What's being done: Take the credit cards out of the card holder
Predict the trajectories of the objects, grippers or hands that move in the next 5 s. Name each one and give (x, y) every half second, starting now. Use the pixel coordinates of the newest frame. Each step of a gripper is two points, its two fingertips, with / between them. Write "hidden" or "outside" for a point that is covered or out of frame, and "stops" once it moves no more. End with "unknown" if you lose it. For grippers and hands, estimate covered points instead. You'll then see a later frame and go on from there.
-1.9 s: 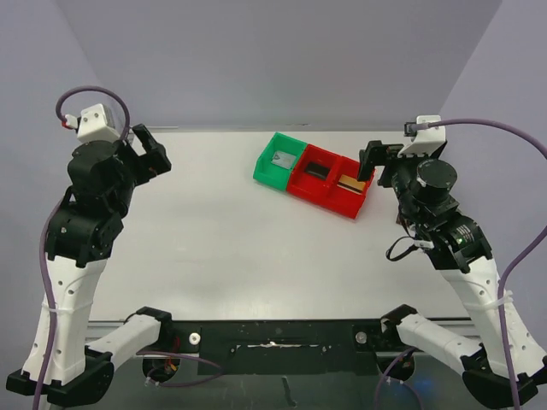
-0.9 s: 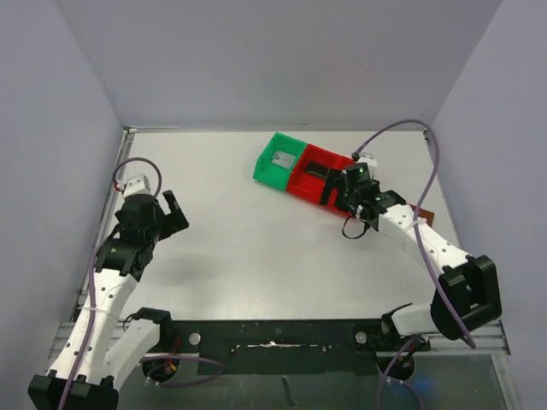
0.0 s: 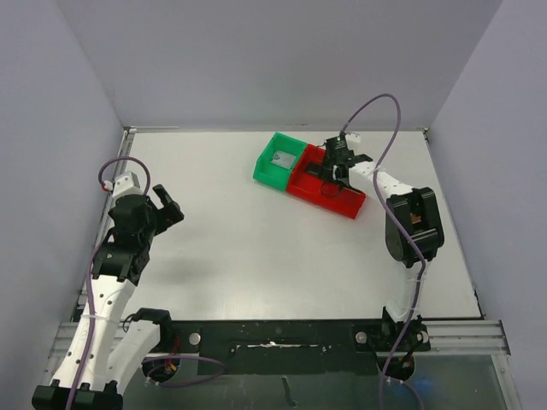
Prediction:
green and red three-bin tray: (314, 175) (314, 177) (303, 191) (294, 201) stops
brown leather card holder: (415, 218) (415, 218) (415, 218) (415, 218) (415, 218) (415, 218) (415, 218) (382, 238) (352, 261) (352, 261) (337, 268)
robot's left gripper: (150, 218)/(177, 205) (151, 219)/(177, 205) (151, 219)/(176, 205) (152, 219)/(177, 206) (153, 219)/(178, 206) (155, 219)/(179, 206) (160, 218)/(184, 206) (167, 219)/(190, 208) (174, 219)/(197, 208) (180, 218)/(202, 208) (181, 218)/(203, 209)
robot's right gripper: (324, 176)/(336, 180) (326, 179)/(332, 181) (322, 189)/(327, 190) (306, 203)/(312, 203) (306, 187)/(331, 187) (415, 195)/(436, 214) (417, 193)/(434, 206) (374, 222)/(391, 233) (356, 238)/(372, 254) (364, 235)/(380, 247) (341, 259)/(355, 267)

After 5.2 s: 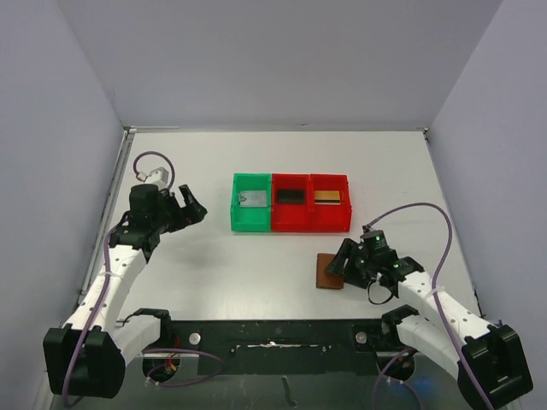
brown leather card holder: (330, 271) (327, 272) (327, 272) (322, 271) (312, 270) (300, 269) (290, 268) (288, 269) stops
robot's left gripper: (184, 218)/(206, 210) (207, 224)/(229, 219) (217, 227)/(237, 221) (222, 232)/(241, 226) (238, 241)/(258, 237) (251, 252)/(271, 250) (276, 271)/(289, 268) (281, 270)/(285, 269) stops
robot's right gripper: (326, 270)/(339, 278) (333, 265)/(348, 271) (328, 268)/(339, 271) (330, 269)/(336, 271) (323, 268)/(324, 268) (301, 266)/(302, 266) (292, 267)/(293, 267) (295, 268)/(296, 269) (304, 263)/(314, 265) (291, 265)/(307, 268) (292, 268)/(304, 270)

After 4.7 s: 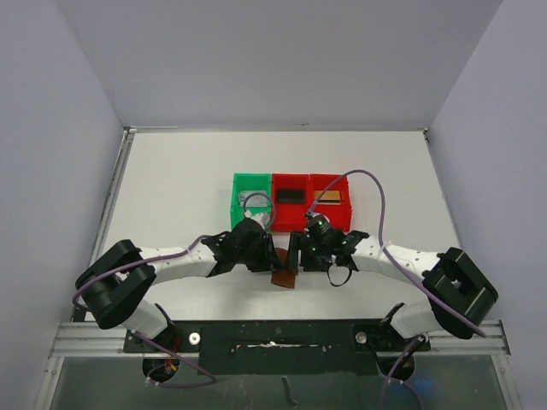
brown leather card holder: (285, 268) (283, 269) (282, 269) (279, 269) (269, 265) (265, 264) (270, 266) (274, 268) stops
robot's left gripper: (279, 268)/(283, 268) (279, 267)/(282, 267) (275, 267)/(281, 267) (247, 253)/(268, 247) (220, 253)/(239, 242) (225, 254)/(244, 245) (256, 258)/(270, 256) (261, 260)/(275, 258) (261, 263)/(274, 262) (280, 264)/(290, 264) (295, 279)/(300, 279)
robot's right gripper: (285, 266)/(301, 269) (298, 270)/(305, 271) (299, 269)/(300, 270) (296, 264)/(296, 264) (282, 251)/(282, 251) (288, 255)/(289, 255) (308, 271)/(308, 271) (309, 272)/(309, 272) (309, 274)/(310, 274) (310, 274)/(310, 274) (311, 261)/(318, 264)

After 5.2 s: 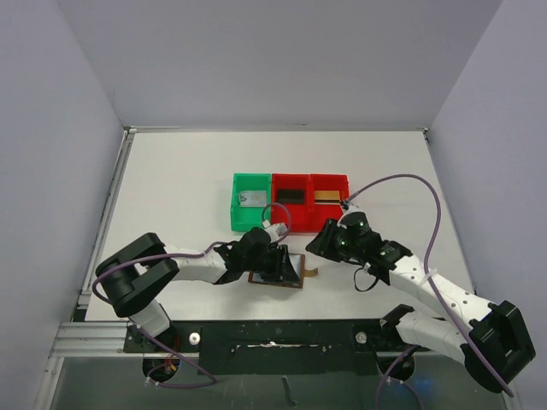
robot's left gripper: (295, 281)/(300, 281) (289, 272)/(294, 272) (239, 259)/(246, 257) (229, 261)/(236, 257) (230, 263)/(237, 259) (234, 263)/(241, 259) (234, 263)/(242, 259) (237, 262)/(244, 258) (254, 267)/(262, 264) (267, 276)/(273, 274) (270, 277)/(277, 275)
robot's right gripper: (307, 248)/(312, 250) (288, 259)/(290, 260) (274, 257)/(287, 259) (257, 256)/(281, 257) (259, 262)/(278, 261) (257, 265)/(276, 263) (259, 265)/(278, 263) (262, 263)/(277, 263) (263, 261)/(276, 263) (263, 261)/(276, 263) (263, 259)/(282, 263)

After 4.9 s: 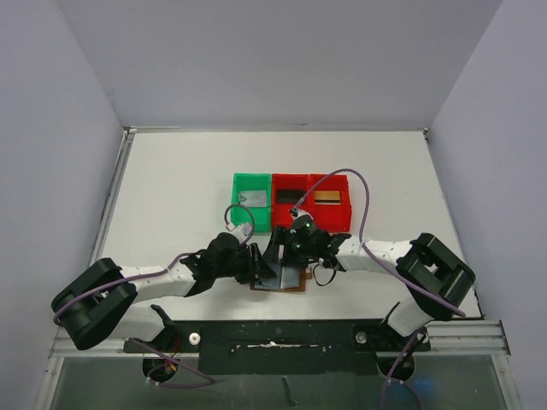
robot's left gripper: (270, 277)/(276, 276) (275, 274)/(282, 273) (292, 277)/(299, 276) (284, 266)/(292, 266) (260, 253)/(274, 250) (236, 245)/(255, 237) (241, 258)/(259, 249) (258, 257)/(272, 252) (273, 265)/(283, 263) (278, 269)/(286, 268) (280, 273)/(289, 272)
robot's right gripper: (261, 259)/(279, 263) (278, 247)/(299, 254) (304, 245)/(324, 255) (301, 241)/(320, 251) (299, 243)/(315, 252) (288, 244)/(303, 252) (284, 257)/(298, 262) (289, 265)/(299, 269) (294, 270)/(300, 273) stops

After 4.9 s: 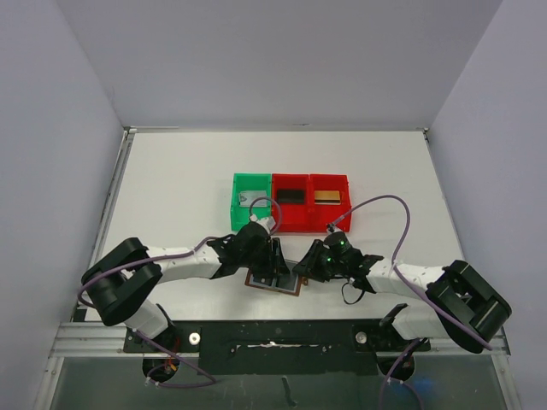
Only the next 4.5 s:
robot's left gripper: (280, 273)/(289, 272) (278, 273)/(287, 272) (275, 272)/(285, 271) (278, 273)/(286, 272) (279, 275)/(281, 274) (277, 275)/(277, 275) stops

